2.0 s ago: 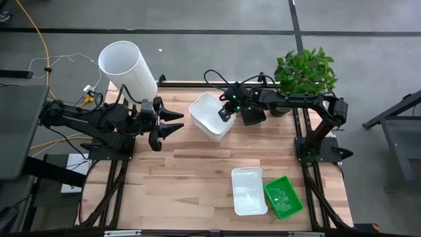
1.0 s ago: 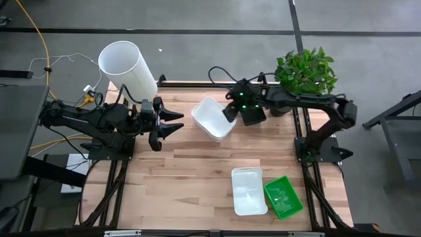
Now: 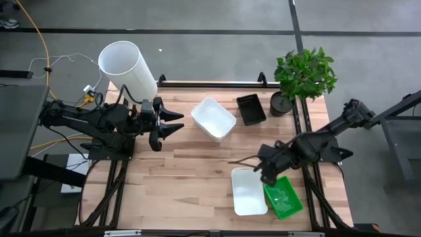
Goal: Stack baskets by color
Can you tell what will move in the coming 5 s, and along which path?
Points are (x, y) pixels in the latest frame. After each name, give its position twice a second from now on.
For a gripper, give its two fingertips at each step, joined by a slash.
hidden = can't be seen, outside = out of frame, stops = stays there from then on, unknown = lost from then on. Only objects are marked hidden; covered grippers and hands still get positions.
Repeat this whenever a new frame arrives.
white plastic basket: (249, 191) (249, 191) (244, 184) (236, 176) (229, 167) (224, 143) (218, 115) (219, 117) stops
robot's left gripper: (184, 116)/(184, 124) (184, 116)/(184, 124) (184, 116)/(184, 124) (184, 116)/(184, 124) (184, 116)/(184, 124) (173, 111)/(172, 119) (165, 106)/(163, 115) stops
robot's right gripper: (261, 172)/(266, 162) (267, 184)/(272, 175) (259, 176)/(268, 171) (254, 173)/(261, 170) (248, 154)/(248, 154) (232, 117)/(232, 117) (215, 88)/(215, 88) (212, 94)/(212, 94) (214, 95)/(214, 95) (216, 98)/(216, 93) (225, 111)/(226, 103)

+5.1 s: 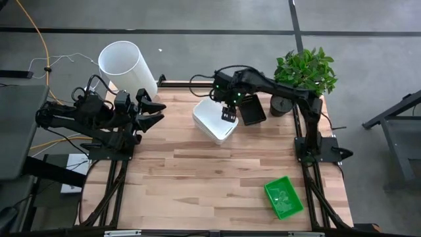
white plastic basket: (214, 120) (214, 120) (214, 120) (215, 120) (217, 119) (218, 119) (218, 119) (217, 116) (216, 114) (214, 112) (213, 112)
white plastic basket: (216, 118) (216, 118) (216, 118) (216, 118) (218, 117) (219, 117) (219, 116) (217, 114) (216, 111) (214, 109) (213, 109)
robot's right gripper: (226, 114)/(228, 106) (221, 113)/(226, 106) (224, 110)/(225, 110) (222, 109)/(223, 108) (223, 118)/(229, 112) (223, 108)/(228, 101) (225, 109)/(227, 106) (226, 107)/(226, 107) (225, 108)/(225, 108) (224, 109)/(224, 109) (221, 106)/(221, 106)

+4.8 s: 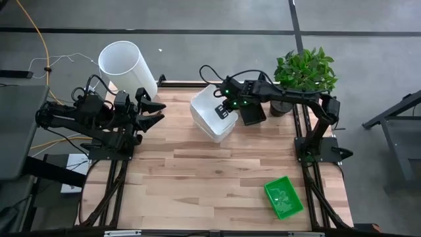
robot's left gripper: (166, 106)/(164, 115) (166, 106)/(164, 115) (166, 106)/(164, 115) (166, 105)/(165, 114) (172, 105)/(173, 112) (189, 131)/(189, 131) (196, 125)/(196, 125) (193, 119)/(193, 119) (197, 123)/(197, 123) (198, 126)/(198, 126) (196, 122)/(196, 122)

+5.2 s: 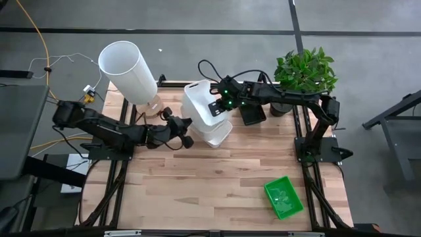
white plastic basket: (206, 110) (208, 110) (209, 111) (211, 115) (212, 116) (212, 117) (212, 118) (212, 118) (212, 118) (221, 118) (228, 118)
white plastic basket: (212, 124) (212, 124) (212, 124) (212, 123) (212, 122) (212, 122) (212, 122) (212, 122) (212, 122) (221, 122) (228, 122)
white plastic basket: (207, 104) (207, 105) (208, 108) (211, 113) (211, 114) (212, 115) (212, 115) (212, 115) (212, 115) (221, 116) (228, 116)
robot's left gripper: (194, 119)/(194, 119) (193, 121)/(193, 121) (193, 122)/(193, 122) (193, 121)/(193, 121) (189, 120)/(189, 120) (175, 119)/(175, 119) (175, 119)/(175, 119) (175, 118)/(175, 118) (174, 114)/(174, 114) stops
robot's right gripper: (214, 107)/(214, 107) (217, 107)/(217, 107) (217, 109)/(219, 108) (213, 109)/(218, 106) (212, 121)/(215, 117) (205, 122)/(208, 118) (205, 124)/(205, 123) (210, 112)/(210, 112) (206, 125)/(206, 125) (218, 127)/(218, 127) (220, 127)/(220, 127)

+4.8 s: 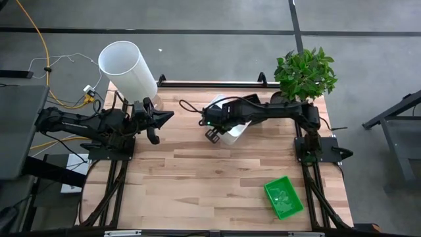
white plastic basket: (228, 118) (228, 118) (228, 118) (228, 118) (228, 118) (228, 118) (228, 118) (228, 118) (228, 118) (220, 118) (212, 117)
white plastic basket: (228, 122) (228, 122) (228, 122) (228, 122) (228, 122) (228, 122) (228, 122) (228, 122) (228, 122) (220, 120) (212, 119)
white plastic basket: (228, 116) (228, 116) (228, 116) (228, 117) (228, 117) (228, 117) (228, 117) (228, 117) (228, 117) (220, 116) (212, 115)
robot's right gripper: (219, 127)/(219, 127) (220, 127)/(220, 127) (217, 129)/(222, 123) (229, 132)/(232, 123) (237, 135)/(241, 128) (222, 122)/(222, 121) (217, 123)/(217, 123) (241, 132)/(241, 132) (258, 128)/(258, 128) (241, 128)/(241, 128) (226, 135)/(226, 135)

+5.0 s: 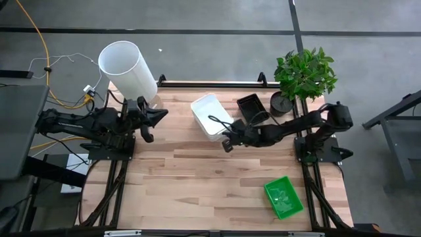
black plastic basket: (253, 109) (253, 109) (253, 109) (253, 109) (250, 111) (246, 113) stops
robot's left gripper: (168, 111)/(168, 111) (171, 115)/(171, 115) (172, 117)/(172, 117) (172, 118)/(172, 118) (172, 118)/(172, 118) (172, 121)/(172, 121) (169, 120)/(169, 120) (168, 118)/(168, 118) (165, 128)/(165, 128) (154, 127)/(154, 127) (161, 135)/(161, 135)
robot's right gripper: (226, 135)/(226, 135) (239, 116)/(239, 116) (228, 122)/(228, 122) (253, 119)/(253, 119) (249, 121)/(249, 121) (236, 123)/(236, 123) (235, 134)/(235, 134) (241, 133)/(241, 133) stops

